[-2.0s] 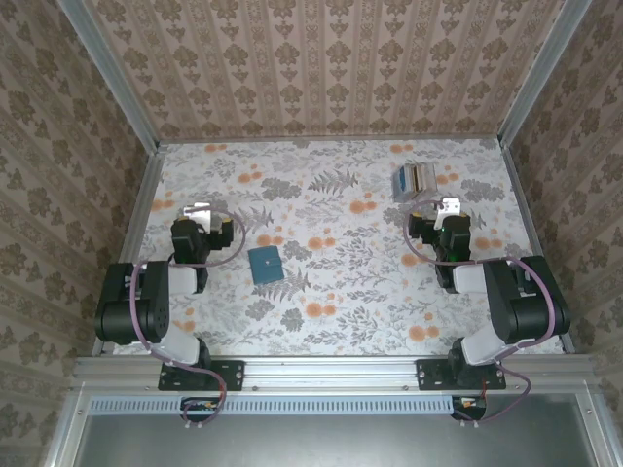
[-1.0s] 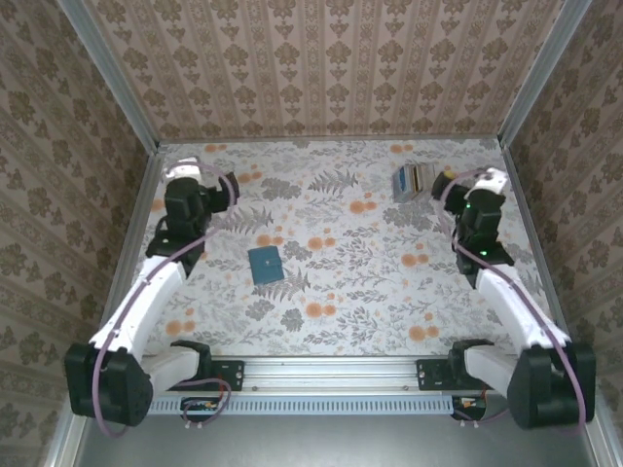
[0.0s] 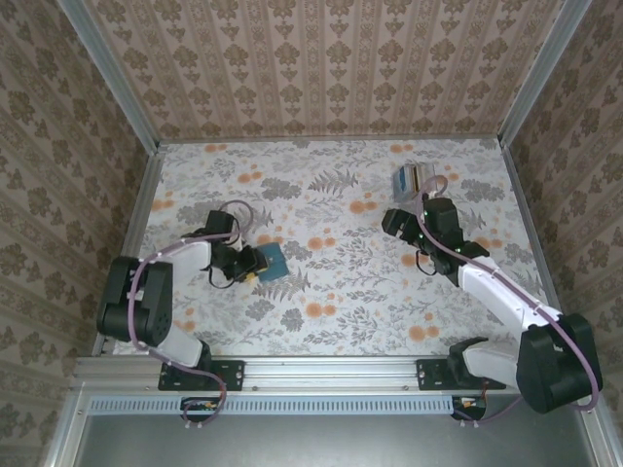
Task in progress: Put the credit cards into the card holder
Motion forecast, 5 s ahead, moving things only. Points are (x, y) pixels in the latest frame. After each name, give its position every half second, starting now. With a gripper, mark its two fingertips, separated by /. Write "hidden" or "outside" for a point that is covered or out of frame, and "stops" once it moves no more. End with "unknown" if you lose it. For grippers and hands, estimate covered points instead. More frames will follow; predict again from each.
teal card holder: (270, 263) (296, 240) (308, 233) (310, 238) (317, 251) (315, 254) (313, 256) (310, 257) (311, 258) (314, 259) (317, 260)
robot's left gripper: (257, 273)/(265, 269) (285, 244)/(285, 244) (298, 240)/(298, 240) (304, 242)/(304, 242) (304, 257)/(308, 255) (304, 262)/(315, 255) (300, 260)/(312, 253) (298, 259)/(311, 252) (303, 260)/(312, 256) (308, 257)/(308, 257) (303, 258)/(303, 258)
robot's right gripper: (389, 217)/(415, 228) (331, 229)/(350, 227) (308, 240)/(323, 237) (315, 237)/(316, 237) (346, 248)/(346, 248) (333, 245)/(334, 245) (327, 247)/(327, 247) (325, 248)/(326, 248) (323, 246)/(324, 246) (327, 252)/(337, 254) (333, 264)/(346, 267)

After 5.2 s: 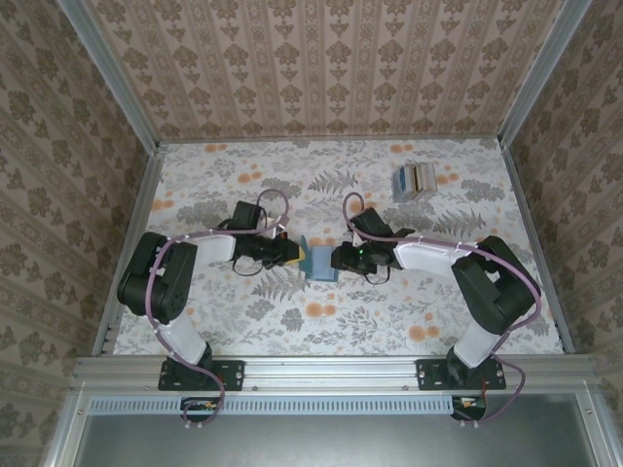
teal card holder: (318, 261) (318, 261) (318, 261) (318, 261) (317, 261) (316, 261) (341, 266) (338, 266) (335, 267) (336, 271) (338, 275)
robot's left gripper: (302, 258)/(302, 258) (302, 258)/(302, 258) (302, 259)/(302, 258) (302, 259)/(302, 259) (302, 259)/(302, 259) (299, 259)/(301, 258) (288, 258)/(295, 252) (291, 257)/(298, 250) (292, 244)/(300, 236) (308, 250)/(315, 244) (318, 256)/(319, 256)
robot's right gripper: (334, 264)/(344, 266) (321, 256)/(336, 258) (321, 265)/(330, 267) (322, 267)/(334, 269) (325, 268)/(330, 269) (316, 265)/(318, 265) (334, 262)/(334, 262) (318, 264)/(328, 264) (299, 256)/(313, 256) stops

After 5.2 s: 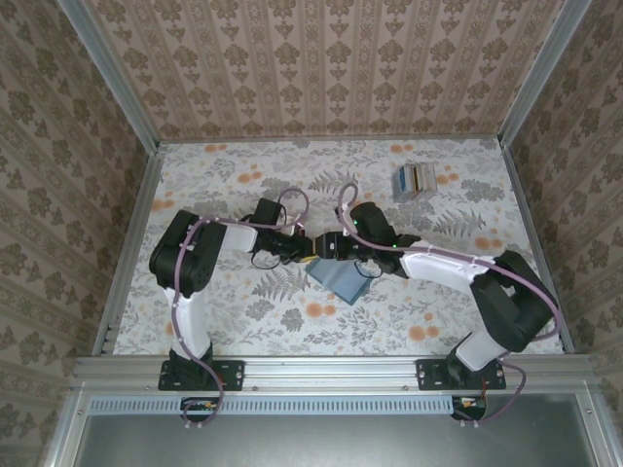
teal card holder: (339, 277) (335, 282) (332, 287) (330, 290) (334, 287) stops
robot's left gripper: (318, 257)/(319, 256) (307, 273)/(308, 272) (306, 276)/(307, 275) (306, 275)/(307, 274) (306, 273)/(312, 268) (299, 270)/(309, 265) (283, 258)/(296, 254) (272, 259)/(286, 256) (268, 266)/(282, 263) stops
robot's right gripper: (315, 246)/(327, 245) (348, 259)/(360, 261) (338, 292)/(354, 297) (361, 292)/(382, 298) (372, 288)/(373, 288) (367, 278)/(378, 279) (388, 210)/(413, 212) (414, 168)/(435, 172) (410, 177)/(429, 180) (402, 177)/(417, 180) (405, 178)/(411, 180)

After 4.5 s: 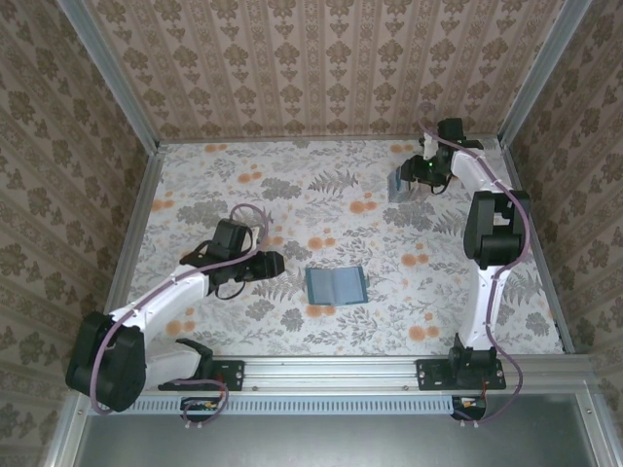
clear box of cards: (409, 183) (404, 183) (403, 183) (403, 183) (403, 183) (402, 183) (402, 183) (401, 183) (400, 183) stops
robot's left gripper: (268, 268)/(282, 265) (267, 270)/(281, 267) (270, 272)/(284, 269) (277, 274)/(290, 271) (281, 273)/(295, 271) (287, 272)/(301, 269) (288, 269)/(302, 267) (288, 269)/(302, 267) (291, 271)/(305, 270) stops

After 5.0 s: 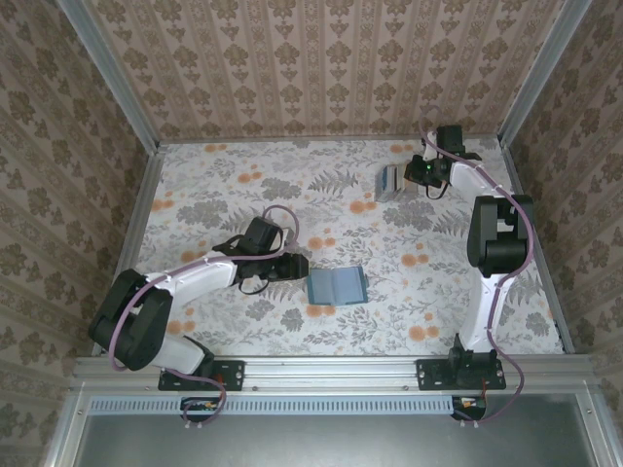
gold credit card: (409, 177) (411, 177) (410, 177) (408, 177) (408, 178) (410, 179) (416, 180) (369, 233) (349, 287) (344, 289) (339, 285)
robot's left gripper: (292, 272)/(306, 270) (291, 273)/(306, 271) (291, 272)/(305, 271) (292, 271)/(306, 269) (292, 271)/(306, 270) (291, 272)/(305, 271) (288, 273)/(303, 272) (297, 281)/(311, 280) (303, 284)/(309, 283) stops
robot's right gripper: (406, 175)/(407, 175) (410, 175)/(410, 175) (407, 176)/(408, 176) (407, 176)/(408, 177) (408, 176)/(408, 177) (413, 181)/(413, 182) (421, 182)/(421, 183) (369, 246)/(370, 246) (356, 285)/(357, 285) (353, 286)/(353, 286) (347, 282)/(347, 282)

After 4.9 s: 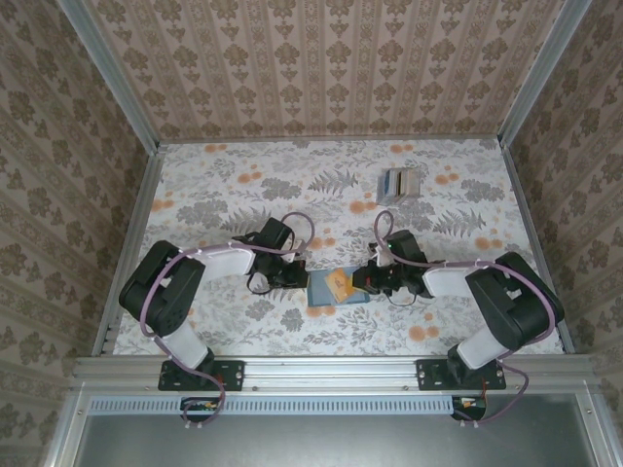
gold credit card: (340, 285) (334, 282) (329, 285) stops
robot's right gripper: (349, 284)/(349, 284) (344, 282)/(344, 282) (335, 286)/(336, 287) (331, 289)/(338, 291) (348, 288)/(362, 291) (348, 291)/(356, 292) (347, 289)/(350, 289) (335, 284)/(339, 284) (330, 282)/(336, 283) (340, 284)/(353, 286) (337, 279)/(356, 279)

